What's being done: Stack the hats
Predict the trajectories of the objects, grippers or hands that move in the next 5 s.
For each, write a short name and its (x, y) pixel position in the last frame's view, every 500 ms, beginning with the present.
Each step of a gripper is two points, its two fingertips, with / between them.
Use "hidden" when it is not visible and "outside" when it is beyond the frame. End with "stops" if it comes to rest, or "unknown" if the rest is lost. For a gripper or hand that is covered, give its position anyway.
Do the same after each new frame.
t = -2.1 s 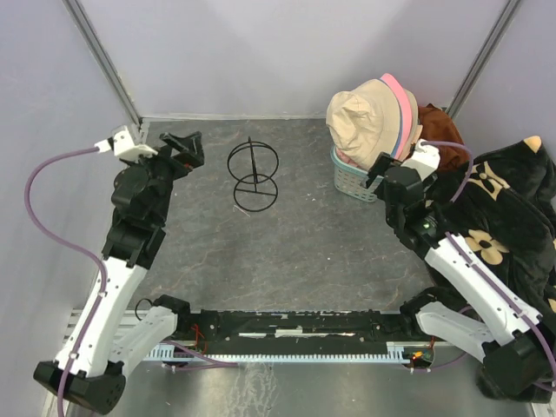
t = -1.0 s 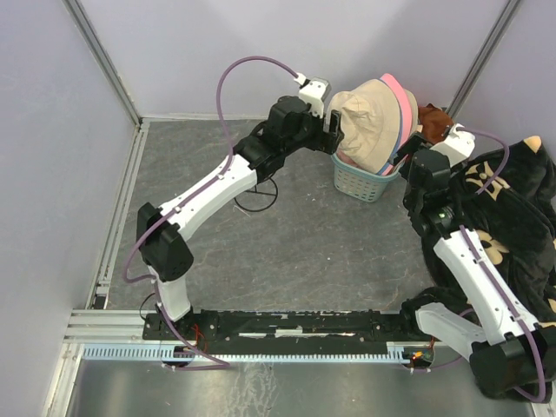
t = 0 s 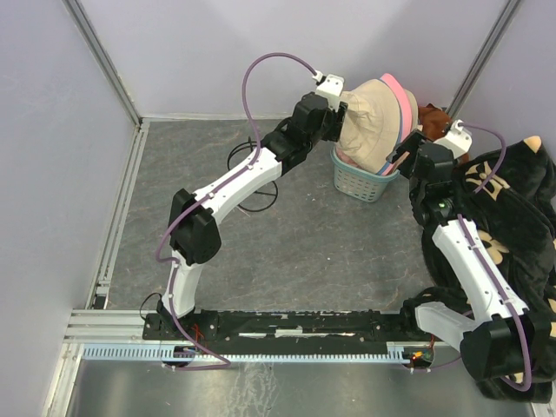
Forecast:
robot's left gripper: (326, 117)/(342, 122) (331, 116)/(342, 120) (336, 116)/(336, 116) (336, 115)/(336, 115) (336, 113)/(336, 113) (333, 114)/(333, 114) (325, 116)/(325, 116) stops
robot's right gripper: (398, 146)/(422, 161) (398, 147)/(421, 162) (396, 149)/(420, 163) (398, 151)/(421, 166) (402, 152)/(419, 164) (395, 147)/(406, 156) (388, 154)/(397, 162) (385, 152)/(392, 158) (387, 156)/(387, 156) (388, 155)/(389, 157) (387, 153)/(392, 159)

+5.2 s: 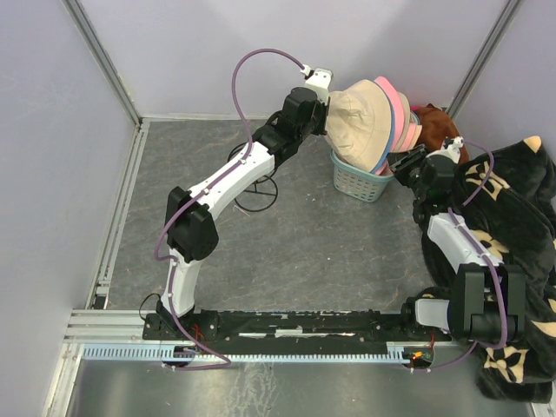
robot's left gripper: (325, 115)/(325, 115) (325, 115)/(325, 115) (325, 117)/(325, 117) (324, 120)/(324, 120) (324, 119)/(324, 119) (324, 120)/(324, 120) (324, 120)/(324, 120) (324, 120)/(324, 120) (325, 117)/(325, 117) (328, 109)/(328, 109) (333, 98)/(333, 98)

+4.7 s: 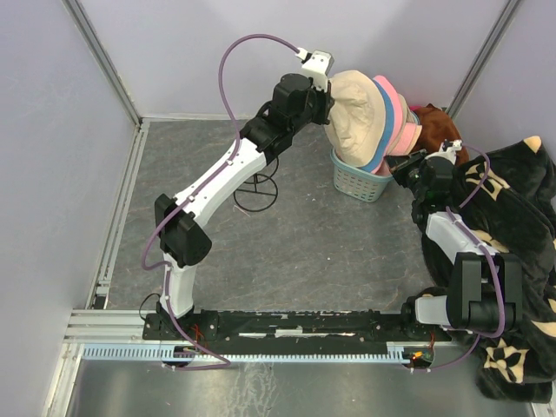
beige bucket hat: (354, 117) (351, 115) (342, 117) (323, 115) (296, 115) (274, 137) (266, 151) (258, 164) (257, 169) (261, 175) (261, 175)
robot's left gripper: (333, 101)/(333, 101) (333, 97)/(333, 97) (331, 87)/(331, 87) (323, 75)/(323, 75) (285, 61)/(285, 61) (267, 101)/(267, 101) (261, 120)/(261, 120) (246, 131)/(246, 131) (245, 135)/(245, 135) (241, 136)/(257, 137) (244, 129)/(262, 131)

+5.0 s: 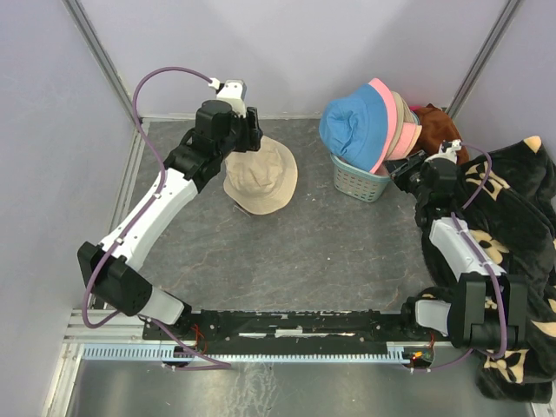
robot's left gripper: (243, 131)/(261, 133) (259, 128)/(274, 130) (271, 128)/(284, 130) (280, 131)/(292, 133) (290, 117)/(305, 120) (310, 119)/(321, 122) (320, 127)/(332, 130) (324, 126)/(333, 128) (330, 125)/(331, 125) stops
robot's right gripper: (385, 162)/(387, 165) (387, 159)/(395, 167) (385, 154)/(393, 161) (378, 151)/(387, 158) (375, 146)/(385, 153) (374, 144)/(384, 151) (374, 141)/(384, 149) (373, 142)/(382, 149) (374, 142)/(383, 149) (375, 143)/(384, 151) (378, 145)/(386, 153)

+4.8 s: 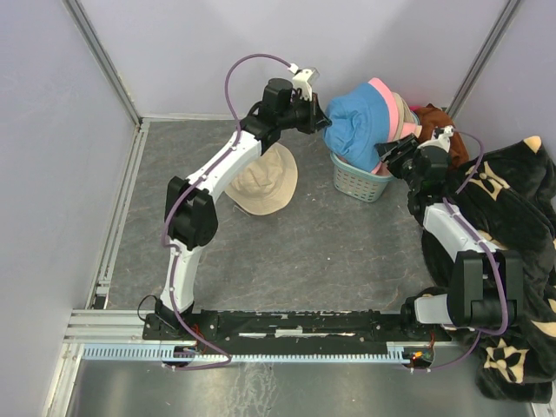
robot's left gripper: (331, 123)/(331, 123) (331, 117)/(331, 117) (330, 116)/(330, 116) (327, 117)/(327, 117) (323, 118)/(323, 118) (323, 117)/(323, 117) (324, 117)/(324, 117) (325, 117)/(325, 117) (325, 117)/(325, 117) (329, 109)/(329, 109) (331, 106)/(331, 106)
robot's right gripper: (377, 145)/(385, 153) (379, 144)/(386, 153) (383, 146)/(387, 152) (380, 147)/(383, 152) (383, 156)/(387, 161) (381, 148)/(384, 153) (377, 144)/(380, 149) (379, 147)/(380, 149) (380, 148)/(380, 148) stops

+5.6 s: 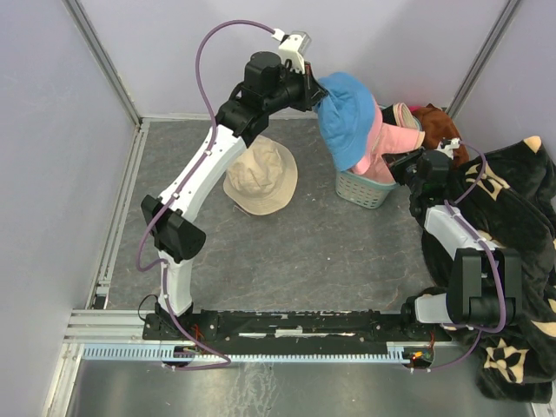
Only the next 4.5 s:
blue bucket hat: (346, 119) (338, 124) (332, 131) (329, 141) (330, 140) (332, 136) (334, 132) (321, 121) (292, 118) (272, 130)
pink bucket hat: (356, 128) (347, 140) (341, 149) stops
robot's left gripper: (327, 93)/(327, 93) (329, 94)/(329, 94) (330, 95)/(330, 95) (341, 105)/(341, 105) (342, 105)/(342, 105) (343, 106)/(343, 106) (340, 103)/(340, 103) (325, 78)/(325, 78) (288, 64)/(288, 64) (262, 97)/(262, 97)
robot's right gripper: (385, 156)/(385, 156) (388, 156)/(390, 159) (386, 150)/(391, 158) (373, 144)/(379, 151) (366, 150)/(372, 157) (366, 150)/(366, 150) (368, 147)/(368, 147) (370, 144)/(370, 144) stops

